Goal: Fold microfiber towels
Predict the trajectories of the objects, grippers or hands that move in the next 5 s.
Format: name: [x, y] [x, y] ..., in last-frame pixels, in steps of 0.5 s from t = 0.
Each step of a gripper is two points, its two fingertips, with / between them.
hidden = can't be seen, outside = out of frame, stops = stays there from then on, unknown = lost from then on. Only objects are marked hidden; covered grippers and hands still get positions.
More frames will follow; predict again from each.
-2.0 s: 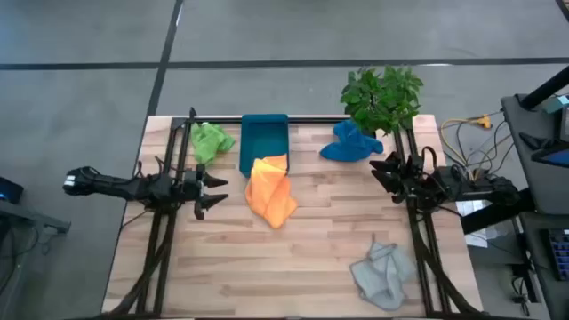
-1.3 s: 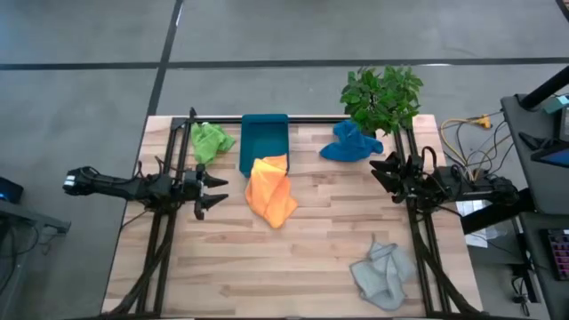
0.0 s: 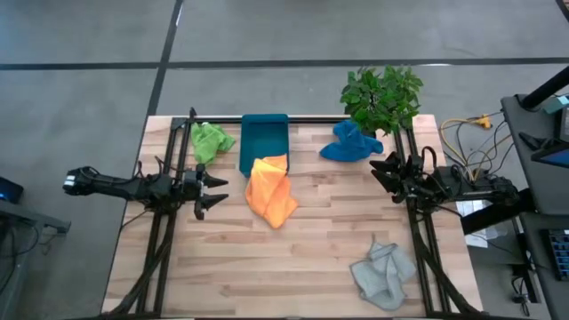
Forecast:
robot's left gripper: [230, 185]/[231, 197] [230, 185]/[231, 197] [226, 173]/[230, 186] [222, 164]/[222, 172] [188, 138]/[178, 142] [182, 129]/[177, 128] [182, 129]/[177, 129] [143, 107]/[133, 119] [186, 101]/[185, 118] [233, 133]/[235, 152] [228, 134]/[230, 152]
robot's right gripper: [370, 171]/[369, 163] [371, 170]/[369, 162] [380, 161]/[377, 155] [404, 150]/[394, 146] [410, 146]/[399, 142] [431, 136]/[419, 131] [504, 97]/[495, 81] [465, 100]/[459, 83] [448, 105]/[441, 90] [427, 116]/[420, 103] [370, 160]/[366, 147]

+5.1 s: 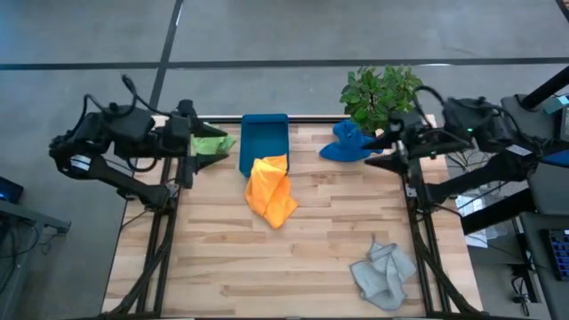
robot's left gripper: [228, 134]/[229, 152] [228, 141]/[230, 159] [242, 167]/[242, 184] [248, 176]/[248, 192] [243, 178]/[243, 194] [239, 176]/[241, 191] [237, 176]/[239, 190] [237, 176]/[239, 190] [237, 177]/[240, 191] [241, 177]/[243, 191] [243, 177]/[246, 191]
robot's right gripper: [361, 165]/[358, 151] [343, 195]/[340, 181] [360, 204]/[357, 190] [379, 239]/[378, 227] [364, 261]/[363, 249] [363, 268]/[360, 256] [352, 271]/[350, 260] [355, 273]/[353, 261] [360, 275]/[357, 266] [360, 272]/[359, 270] [353, 257]/[353, 257]

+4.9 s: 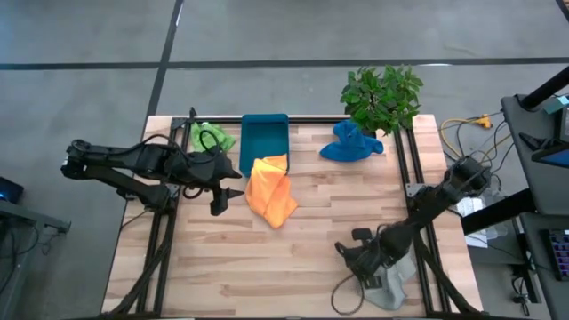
gray microfiber towel: [385, 275] [343, 238] [330, 217] [325, 218] [321, 224] [321, 219] [324, 218] [326, 216] [326, 214] [326, 214] [321, 212]
robot's left gripper: [242, 177]/[245, 191] [257, 176]/[259, 191] [295, 178]/[297, 192] [310, 191]/[309, 205] [311, 203]/[308, 216] [311, 201]/[309, 214] [303, 200]/[303, 212] [300, 203]/[299, 215] [290, 208]/[290, 219] [293, 212]/[293, 217] [289, 216]/[289, 217]
robot's right gripper: [356, 263]/[356, 263] [333, 209]/[333, 209] [329, 192]/[329, 192] [327, 201]/[327, 201] [324, 200]/[324, 200] [323, 195]/[323, 195] [322, 187]/[322, 187] [327, 181]/[327, 181] [329, 176]/[329, 176] stops

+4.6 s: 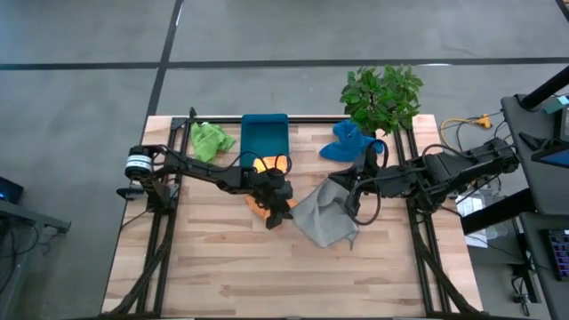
gray microfiber towel: [326, 214] [319, 211] [312, 208] [299, 212] [289, 230] [303, 254] [305, 293] [317, 296] [317, 285] [316, 295] [313, 295]
robot's left gripper: [292, 213]/[292, 217] [287, 216]/[287, 216] [273, 203]/[273, 203] [250, 197]/[250, 197] [232, 225]/[232, 225] [239, 283]/[239, 283] [251, 300]/[251, 300] [256, 285]/[256, 285] [248, 287]/[248, 287] [250, 296]/[250, 296] [253, 281]/[253, 281]
robot's right gripper: [329, 176]/[329, 176] [332, 175]/[332, 175] [341, 171]/[341, 171] [340, 182]/[340, 182] [343, 217]/[344, 217] [355, 272]/[355, 272] [375, 301]/[375, 301] [387, 291]/[387, 291] [396, 286]/[396, 286] [397, 301]/[397, 301] [389, 290]/[389, 290]

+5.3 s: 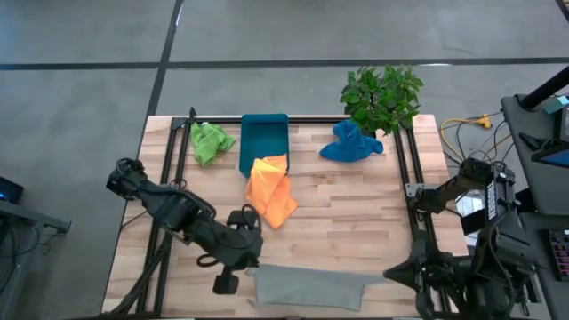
gray microfiber towel: [311, 287] [313, 279] [316, 271] [317, 261] [317, 252] [317, 246] stops
orange microfiber towel: [270, 191] [270, 191] [270, 191] [270, 191] [270, 191] [270, 191] [270, 191] [265, 190] [239, 195] [240, 200] [234, 207]
robot's left gripper: [258, 265]/[258, 265] [262, 243]/[262, 243] [269, 227]/[269, 227] [277, 211]/[277, 211] [278, 193]/[278, 193] [284, 181]/[284, 181] [274, 176]/[275, 185] [254, 200]/[254, 204] [205, 211]/[205, 211] [229, 214]/[229, 214] [206, 225]/[206, 225]
robot's right gripper: [386, 275]/[386, 275] [372, 259]/[372, 259] [359, 241]/[359, 240] [362, 205]/[362, 205] [365, 192]/[365, 192] [367, 190]/[368, 190] [360, 187]/[364, 186] [338, 198]/[341, 197] [336, 200]/[339, 198] [335, 225]/[337, 222] [344, 246]/[346, 244]

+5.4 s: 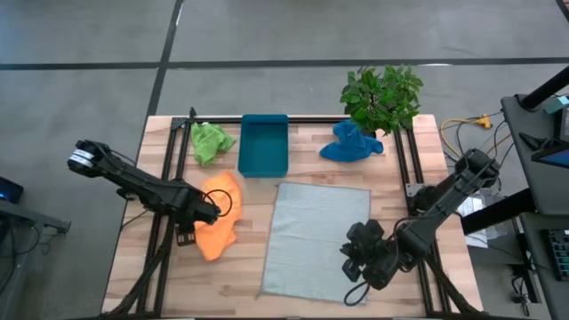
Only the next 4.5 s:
robot's left gripper: [185, 224]/[185, 231] [211, 229]/[212, 241] [254, 270]/[246, 281] [272, 283]/[265, 294] [269, 284]/[263, 295] [268, 282]/[263, 292] [264, 291]/[263, 294] [263, 292]/[263, 292] [262, 293]/[262, 293] [258, 296]/[258, 296]
robot's right gripper: [340, 250]/[342, 247] [341, 255]/[342, 252] [347, 268]/[348, 265] [349, 271]/[350, 267] [356, 280]/[356, 277] [348, 292]/[348, 289] [350, 302]/[350, 298] [351, 312]/[351, 300] [359, 309]/[358, 299] [360, 307]/[360, 307]

